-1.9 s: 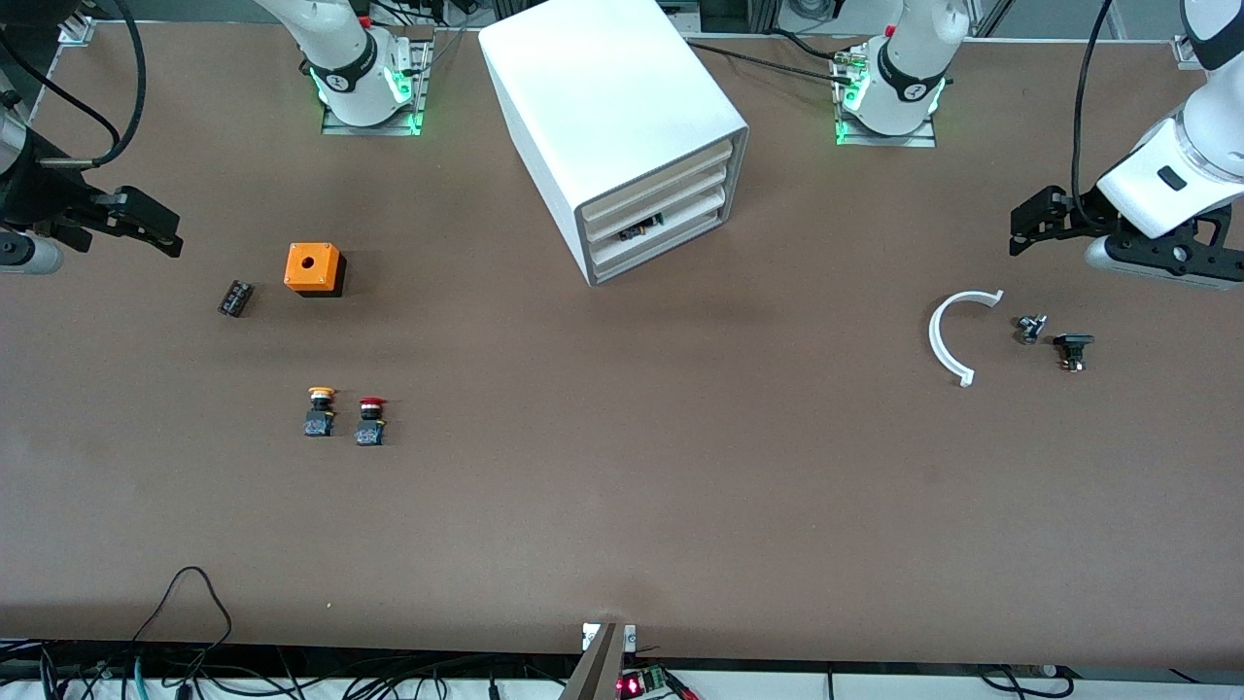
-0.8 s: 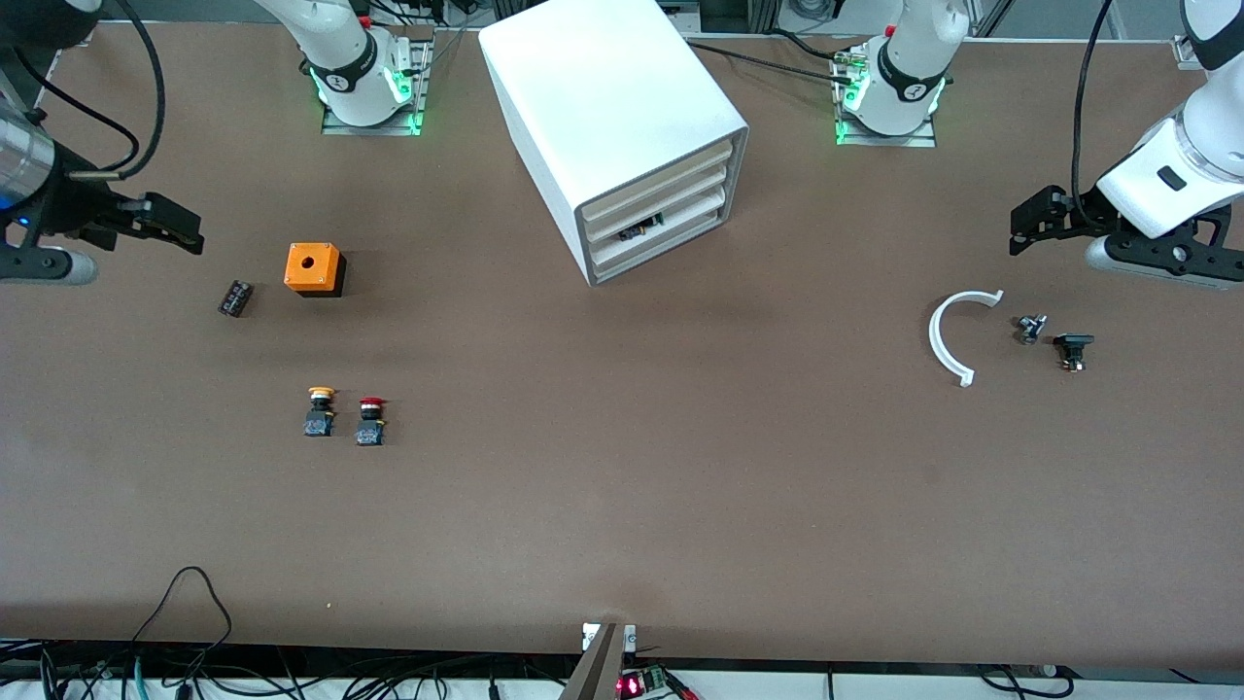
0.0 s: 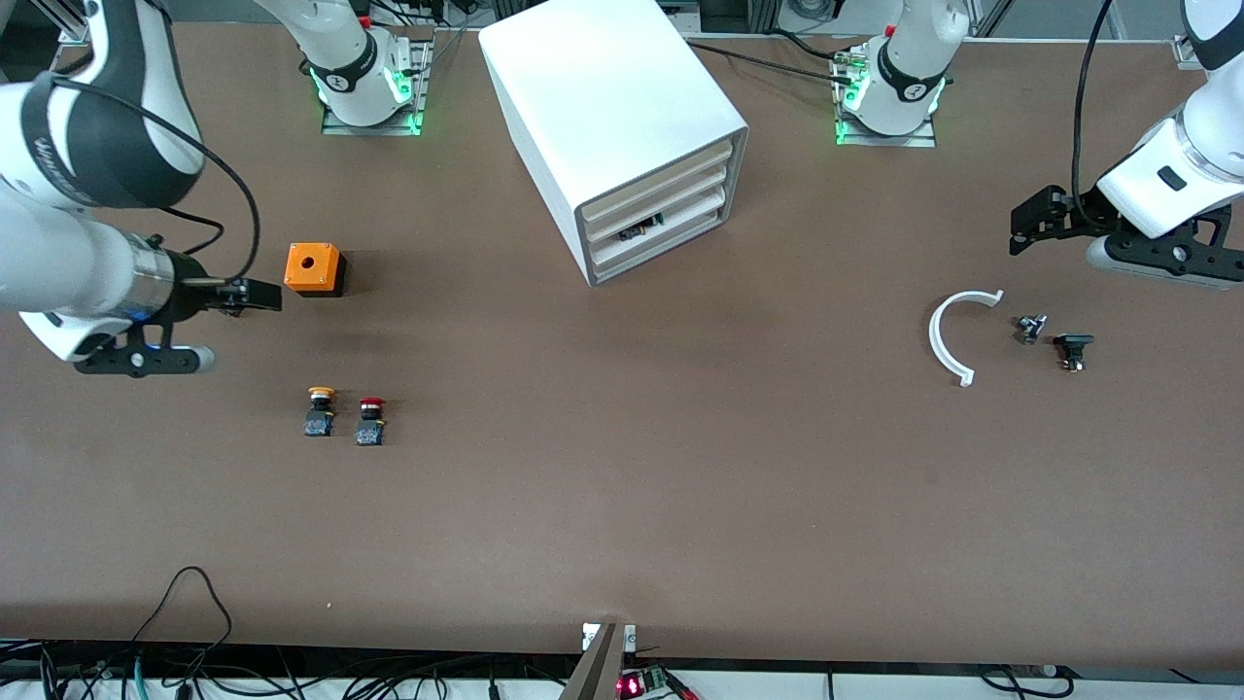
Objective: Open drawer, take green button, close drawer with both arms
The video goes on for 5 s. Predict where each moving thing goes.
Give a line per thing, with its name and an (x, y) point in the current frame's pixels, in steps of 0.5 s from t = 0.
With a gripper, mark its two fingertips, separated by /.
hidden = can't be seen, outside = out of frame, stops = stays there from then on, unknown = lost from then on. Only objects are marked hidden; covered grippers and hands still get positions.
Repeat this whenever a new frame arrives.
white drawer: (626, 189) (626, 189) (626, 189) (626, 189) (626, 189) (626, 189) (626, 189) (626, 189) (626, 189) (627, 190) (643, 213)
green button: (640, 226) (640, 226) (640, 226) (640, 226) (640, 226) (640, 226) (640, 226) (640, 226) (640, 226) (641, 228) (655, 257)
robot's left gripper: (1013, 249)/(1089, 262) (1012, 248)/(1089, 261) (1002, 235)/(1076, 249) (901, 217)/(953, 242) (792, 245)/(819, 274) (726, 240)/(740, 272) (710, 229)/(717, 255) (699, 220)/(703, 240) (682, 206)/(685, 221) (681, 211)/(682, 216) (699, 248)/(700, 253)
robot's right gripper: (208, 303)/(275, 303) (270, 329)/(335, 331) (334, 331)/(397, 342) (375, 340)/(437, 355) (373, 342)/(434, 358) (375, 343)/(436, 359) (380, 344)/(440, 360) (388, 342)/(449, 357) (388, 343)/(449, 357) (413, 344)/(473, 361) (447, 343)/(504, 369)

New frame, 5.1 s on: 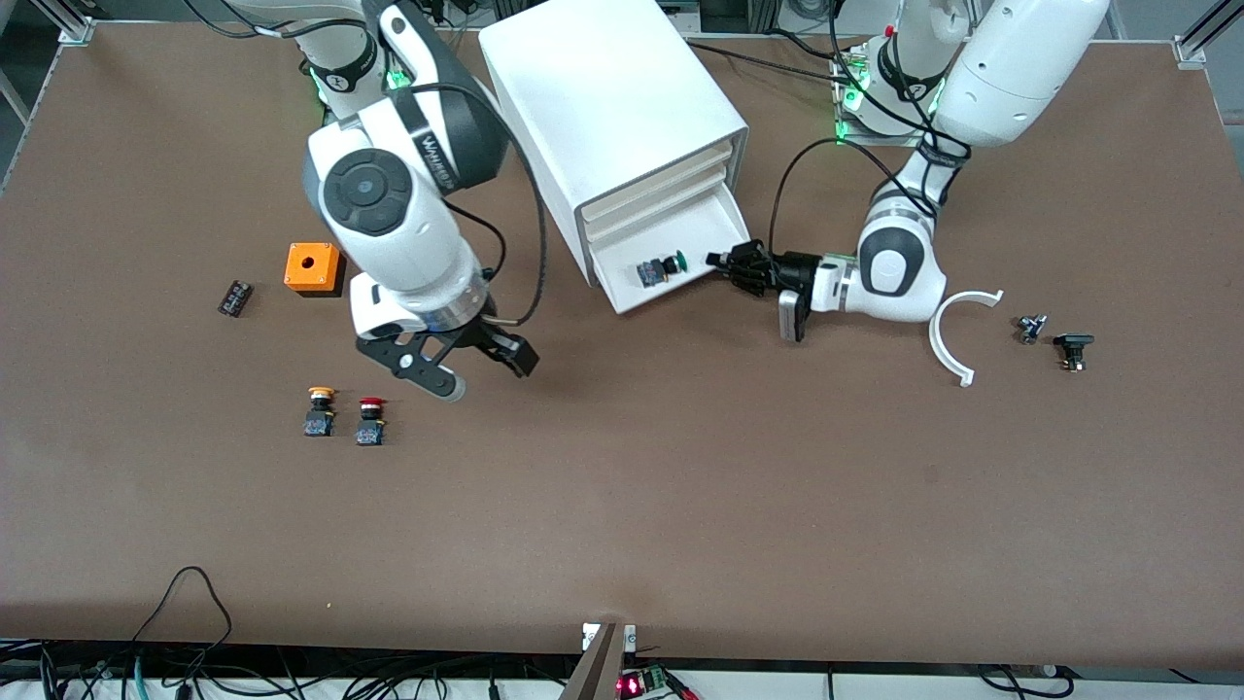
white drawer: (649, 222) (677, 260) stops
green button: (661, 268) (690, 310) (692, 313) (692, 313) (692, 313) (689, 313) (657, 323) (618, 335) (552, 359) (452, 398) (434, 412)
robot's left gripper: (707, 262)/(708, 267) (735, 302)/(738, 308) (755, 305)/(764, 330) (811, 310)/(835, 332) (843, 325)/(883, 340) (838, 325)/(889, 336) (847, 326)/(899, 336) (851, 323)/(905, 332) (822, 351)/(877, 345) (751, 363)/(802, 349) (717, 353)/(765, 335)
robot's right gripper: (468, 341)/(522, 371) (569, 318)/(611, 360) (637, 318)/(670, 361) (672, 309)/(700, 350) (674, 298)/(702, 337) (673, 301)/(693, 329) (672, 305)/(685, 323) (626, 323)/(645, 337) (523, 367)/(549, 373) (438, 417)/(464, 418) (409, 445)/(432, 442)

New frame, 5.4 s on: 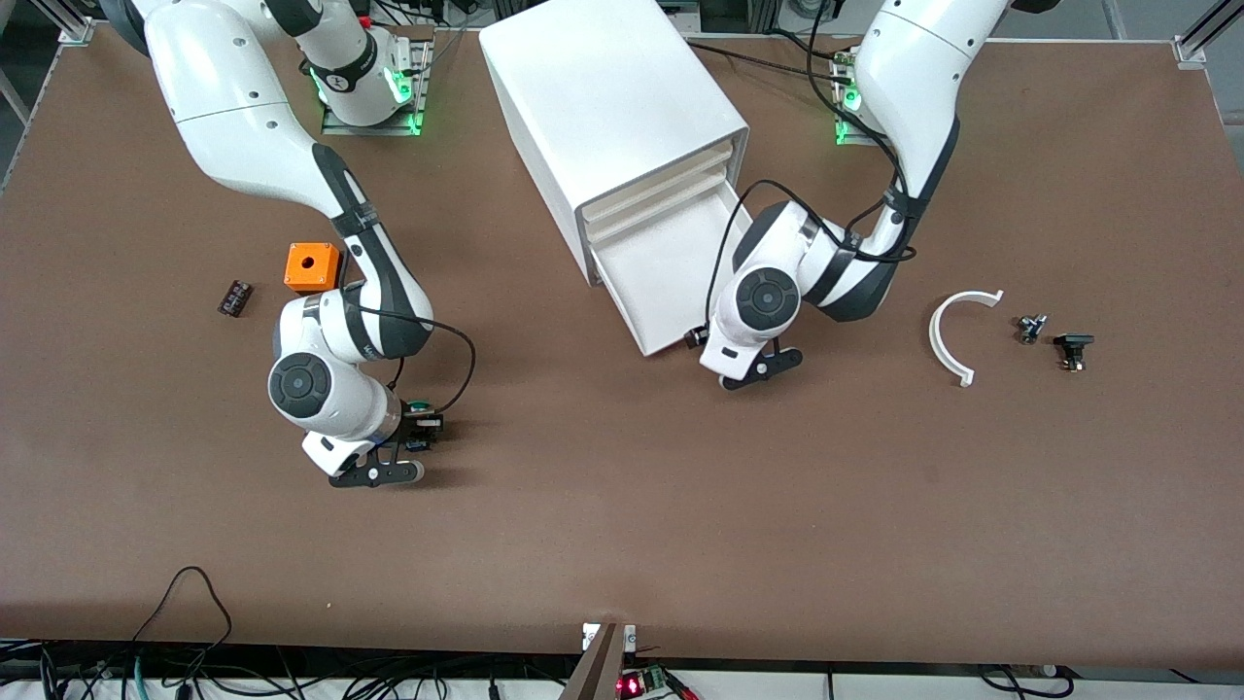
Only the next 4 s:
white drawer: (676, 261) (644, 211) (626, 189) stops
robot's left gripper: (699, 335)/(747, 316) (667, 291)/(714, 275) (642, 259)/(688, 242) (638, 252)/(684, 235) (634, 249)/(680, 232) (689, 296)/(743, 282) (798, 313)/(861, 317) (975, 296)/(1047, 309) (1045, 241)/(1127, 250)
robot's right gripper: (408, 438)/(430, 436) (415, 430)/(436, 430) (384, 443)/(436, 443) (307, 432)/(364, 433) (246, 380)/(308, 384) (200, 323)/(267, 327) (171, 292)/(241, 296) (140, 253)/(215, 257) (111, 249)/(190, 256)

